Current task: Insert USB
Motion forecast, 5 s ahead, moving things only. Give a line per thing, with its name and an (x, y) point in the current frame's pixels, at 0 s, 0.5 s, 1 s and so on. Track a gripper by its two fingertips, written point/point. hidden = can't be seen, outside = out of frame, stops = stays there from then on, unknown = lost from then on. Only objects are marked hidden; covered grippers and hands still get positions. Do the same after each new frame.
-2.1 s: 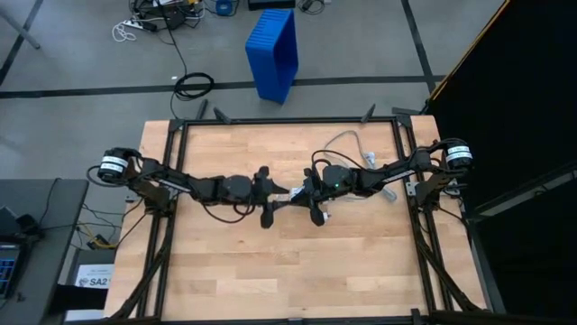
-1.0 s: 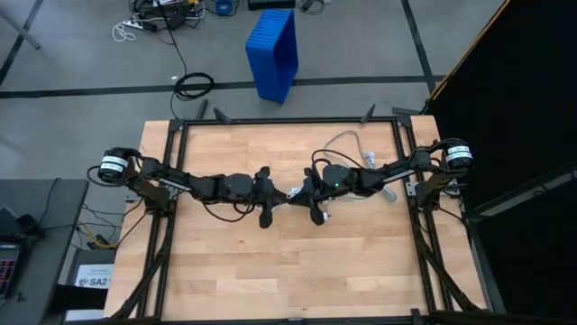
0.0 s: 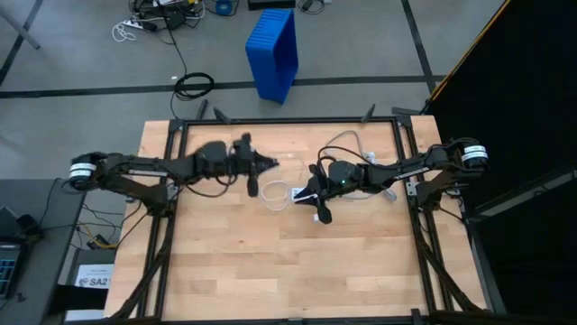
white USB cable: (279, 188) (272, 180) (273, 180) (273, 180) (275, 174) (280, 157) (277, 170) (275, 172) stops
robot's left gripper: (278, 161)/(278, 161) (254, 158)/(254, 158) (261, 163)/(261, 163) (269, 167)/(269, 167) (266, 177)/(266, 177) (269, 196)/(269, 196) (271, 198)/(271, 198) (268, 184)/(268, 184) (265, 185)/(265, 185) stops
robot's right gripper: (295, 202)/(294, 199) (292, 180)/(293, 177) (287, 186)/(288, 178) (287, 181)/(287, 176) (293, 143)/(293, 143) (278, 117)/(278, 117) (270, 150)/(270, 150) (280, 155)/(280, 152) (282, 149)/(282, 145) (281, 148)/(280, 144) (290, 145)/(290, 139)

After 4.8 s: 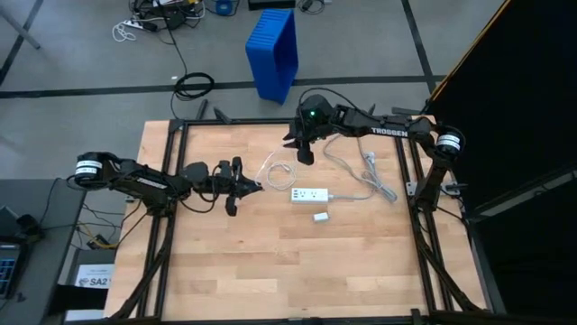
white USB cable: (277, 172) (277, 181) (277, 181) (278, 181) (278, 181) (277, 181) stops
robot's left gripper: (263, 186)/(263, 186) (263, 188)/(263, 188) (263, 181)/(263, 181) (263, 179)/(263, 179) (263, 181)/(263, 181) (264, 185)/(264, 185) (275, 193)/(275, 193) (284, 195)/(284, 195) (286, 195)/(286, 195) (289, 196)/(289, 196) (286, 203)/(286, 203)
robot's right gripper: (284, 146)/(284, 141) (298, 155)/(297, 146) (295, 190)/(294, 182) (310, 188)/(309, 181) (324, 218)/(322, 211) (313, 217)/(311, 209) (321, 219)/(319, 210) (323, 222)/(321, 214) (307, 216)/(305, 207) (299, 205)/(298, 195) (305, 192)/(304, 183)

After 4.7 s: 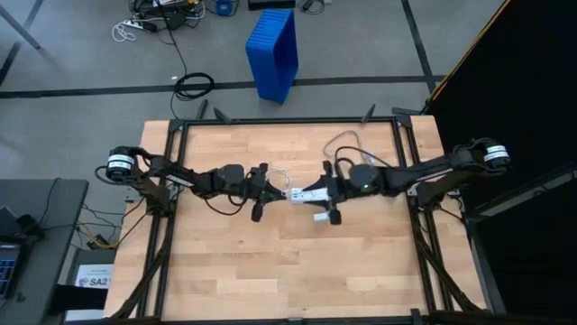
robot's left gripper: (287, 197)/(287, 197) (288, 199)/(288, 199) (293, 193)/(293, 193) (295, 187)/(295, 187) (295, 185)/(295, 185) (295, 186)/(295, 187) (291, 174)/(291, 182) (289, 184)/(289, 191) (297, 173)/(297, 182) (301, 176)/(303, 183) (284, 166)/(287, 172)
robot's right gripper: (304, 202)/(303, 193) (302, 187)/(302, 178) (292, 194)/(291, 186) (291, 196)/(290, 188) (291, 191)/(290, 187) (290, 186)/(290, 186) (289, 170)/(289, 170) (298, 161)/(298, 161) (297, 163)/(297, 163) (299, 162)/(299, 162) (300, 167)/(300, 167)

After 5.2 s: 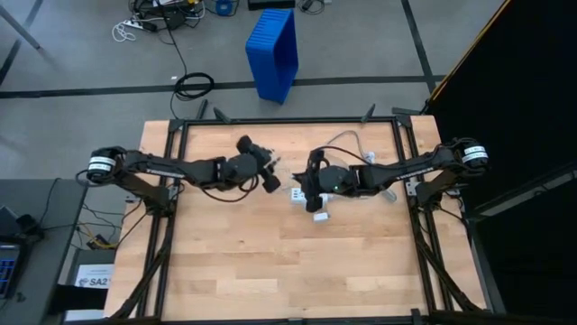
white USB cable: (279, 177) (267, 168) (259, 180) (264, 198) (265, 200) (265, 200) (267, 200) (251, 171) (256, 171) (264, 177) (268, 181)
robot's left gripper: (276, 151)/(280, 158) (255, 129)/(260, 136) (252, 167)/(255, 174) (266, 181)/(266, 188) (248, 146)/(252, 154) (280, 182)/(280, 190) (279, 181)/(281, 188) (248, 136)/(253, 142) (267, 166)/(269, 173) (279, 169)/(281, 179) (285, 172)/(286, 182)
robot's right gripper: (293, 176)/(293, 176) (287, 187)/(287, 187) (288, 178)/(288, 178) (288, 176)/(288, 176) (289, 172)/(289, 172) (287, 167)/(287, 167) (287, 171)/(287, 171) (285, 174)/(285, 174) (285, 174)/(285, 174) (285, 177)/(285, 177) (283, 184)/(283, 184)

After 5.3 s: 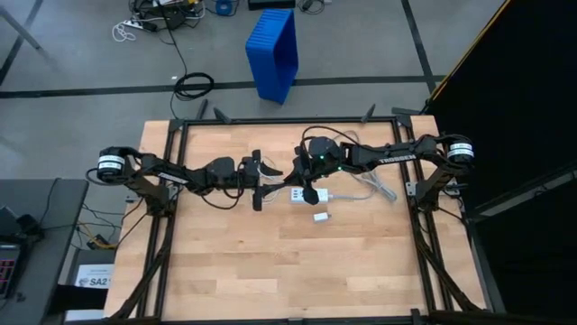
robot's left gripper: (285, 174)/(285, 184) (273, 170)/(273, 180) (277, 170)/(278, 180) (281, 169)/(281, 179) (281, 173)/(281, 174) (281, 173)/(281, 173) (281, 176)/(281, 176) (281, 180)/(281, 180) stops
robot's right gripper: (283, 183)/(283, 183) (281, 182)/(281, 182) (279, 180)/(279, 180) (278, 178)/(278, 178) (278, 178)/(278, 178) (281, 178)/(280, 177) (297, 192)/(294, 183) (313, 218)/(311, 210) (320, 224)/(317, 214) (323, 223)/(321, 216) (317, 221)/(316, 217)

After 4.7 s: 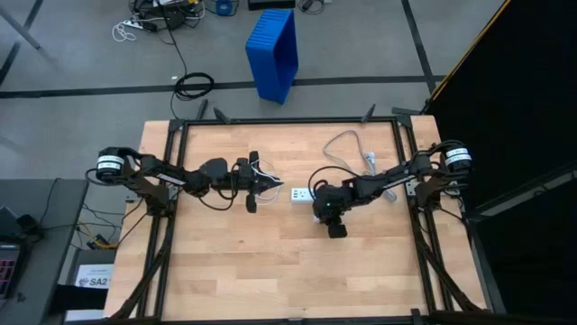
white USB cable: (266, 182) (266, 182) (271, 183) (277, 183) (280, 184) stops
white USB charger: (320, 218) (306, 215) (306, 205) (306, 195) stops
robot's left gripper: (281, 181)/(281, 181) (281, 181)/(281, 182) (289, 182)/(289, 183) (295, 190)/(295, 190) (303, 193)/(303, 193) (304, 192)/(304, 193) (303, 191)/(303, 192) (303, 190)/(303, 191) (304, 189)/(304, 190) (304, 187)/(304, 190) (303, 184)/(303, 192)
robot's right gripper: (320, 223)/(319, 217) (307, 219)/(306, 215) (303, 197)/(302, 193) stops

